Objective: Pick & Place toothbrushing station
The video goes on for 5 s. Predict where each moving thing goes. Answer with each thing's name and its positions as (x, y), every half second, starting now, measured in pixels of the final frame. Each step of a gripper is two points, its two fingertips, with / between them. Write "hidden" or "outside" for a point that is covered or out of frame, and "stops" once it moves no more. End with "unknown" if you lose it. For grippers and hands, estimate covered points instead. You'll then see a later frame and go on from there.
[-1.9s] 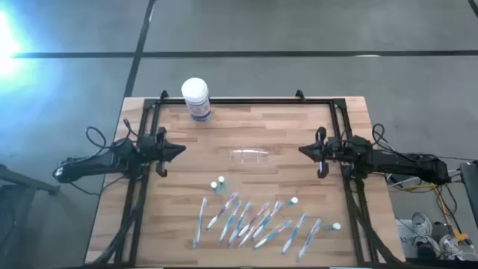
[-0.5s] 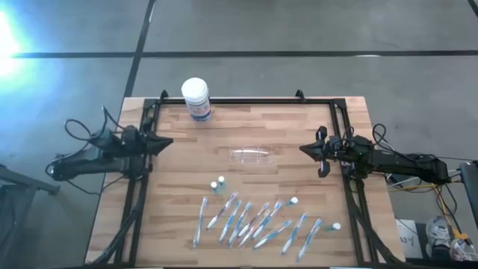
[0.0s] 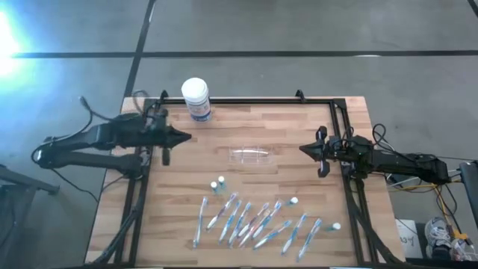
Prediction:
robot's left gripper: (197, 138)/(197, 138) (210, 148)/(210, 151) (217, 163)/(216, 172) (217, 172)/(216, 181) (217, 172)/(217, 181) (218, 173)/(218, 182) (225, 173)/(224, 181) (223, 174)/(222, 183) (222, 171)/(220, 180) (218, 176)/(211, 183) (218, 181)/(210, 185)

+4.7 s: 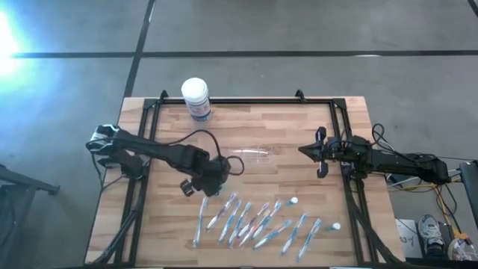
teal toothpaste tube with white cap: hidden hidden hidden hidden hidden hidden hidden hidden hidden (213, 185) (206, 171)
robot's left gripper: (217, 179)/(210, 184) (219, 182)/(211, 185) (219, 184)/(211, 188) (219, 185)/(212, 188) (221, 184)/(213, 187) (221, 185)/(213, 187) (221, 185)/(214, 187) (220, 186)/(215, 187) (218, 186)/(214, 188) (213, 181)/(209, 185) (201, 164)/(199, 169)

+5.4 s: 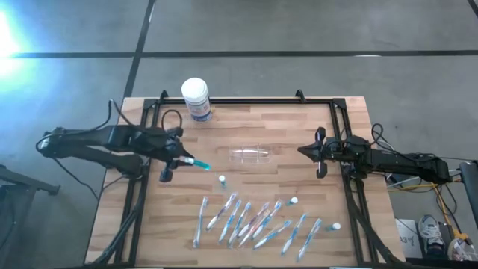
teal toothpaste tube with white cap: (197, 163) (200, 164) (200, 164) (213, 142) (239, 137) (251, 139) (252, 143) hidden hidden hidden hidden
robot's left gripper: (194, 158)/(193, 163) (194, 160)/(194, 165) (194, 159)/(194, 163) (207, 137)/(208, 142) (239, 130)/(239, 135) (248, 136)/(247, 141) (248, 139)/(247, 144) (247, 142)/(247, 146) (247, 143)/(247, 148) (245, 145)/(245, 149) (244, 145)/(243, 150)

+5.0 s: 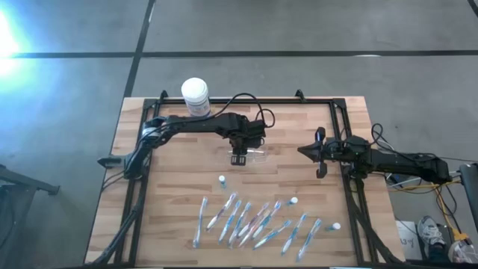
robot's left gripper: (244, 145)/(243, 150) (244, 145)/(244, 151) (245, 144)/(244, 150) (245, 136)/(244, 142) (240, 134)/(240, 135) (218, 146)/(218, 147) (207, 164)/(207, 164) (210, 168)/(210, 168) (205, 155)/(205, 155) stops
robot's right gripper: (298, 150)/(298, 149) (298, 150)/(298, 149) (298, 150)/(298, 149) (298, 150)/(298, 149) (297, 150)/(297, 150) (297, 150)/(297, 150) (297, 150)/(297, 150) (297, 150)/(297, 150) (298, 150)/(298, 150) (302, 151)/(302, 150) (295, 164)/(295, 164)

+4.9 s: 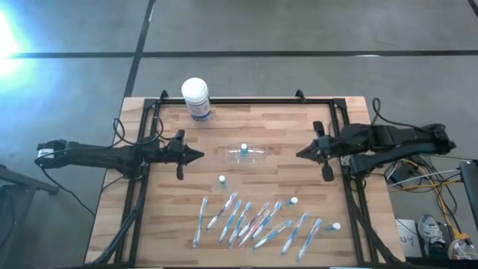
robot's right gripper: (296, 157)/(296, 157) (293, 183)/(293, 183) (292, 200)/(292, 200) (293, 210)/(289, 200) (295, 210)/(290, 199) (295, 205)/(294, 202) (296, 206)/(292, 195) (295, 208)/(291, 195) (296, 207)/(292, 195) (295, 206)/(292, 197) (293, 203)/(291, 199)

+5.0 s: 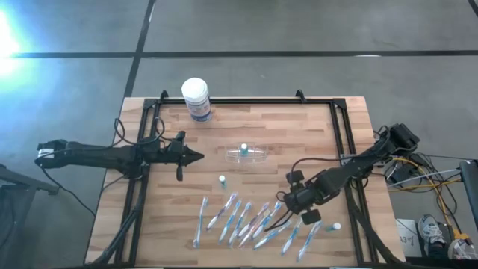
teal toothpaste tube with white cap: hidden (288, 200) (297, 187) (298, 183) (291, 172) (282, 161) (261, 149) hidden hidden hidden hidden
robot's right gripper: (293, 203)/(291, 199) (295, 200)/(294, 195) (305, 186)/(303, 181) (307, 183)/(305, 178) (304, 178)/(302, 173) (287, 162)/(288, 157) (264, 152)/(264, 147) (250, 149)/(250, 145) (246, 153)/(247, 149) (242, 152)/(243, 148) (242, 151)/(243, 147)

